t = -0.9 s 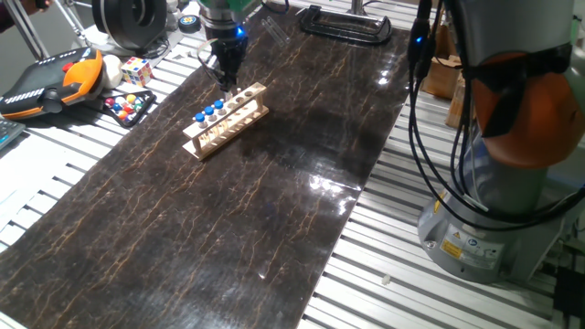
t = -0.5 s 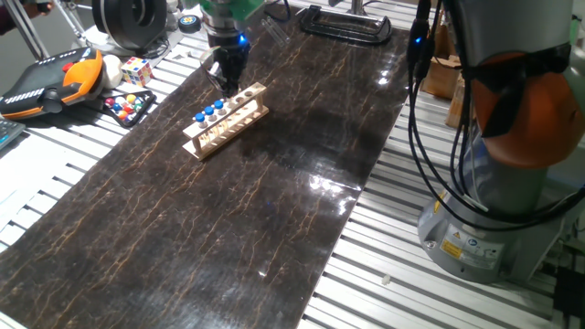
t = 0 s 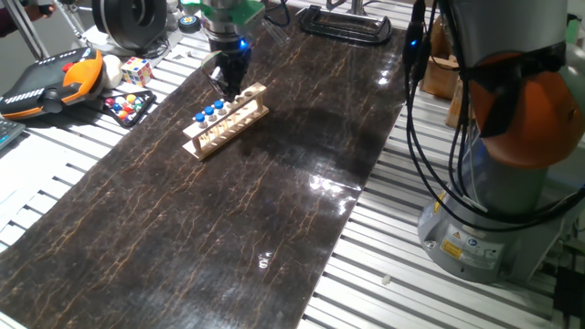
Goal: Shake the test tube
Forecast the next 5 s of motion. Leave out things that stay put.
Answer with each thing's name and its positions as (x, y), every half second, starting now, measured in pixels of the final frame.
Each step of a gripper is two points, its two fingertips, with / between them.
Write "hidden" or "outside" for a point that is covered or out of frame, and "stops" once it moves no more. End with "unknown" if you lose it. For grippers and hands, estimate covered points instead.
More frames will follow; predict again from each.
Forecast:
gripper: (230, 98)/(235, 94) (231, 100)/(235, 96) (231, 101)/(235, 97) (230, 103)/(237, 96) (231, 95)/(238, 88) (235, 76)/(236, 74) (232, 68)/(232, 68) (231, 64)/(231, 64) stops

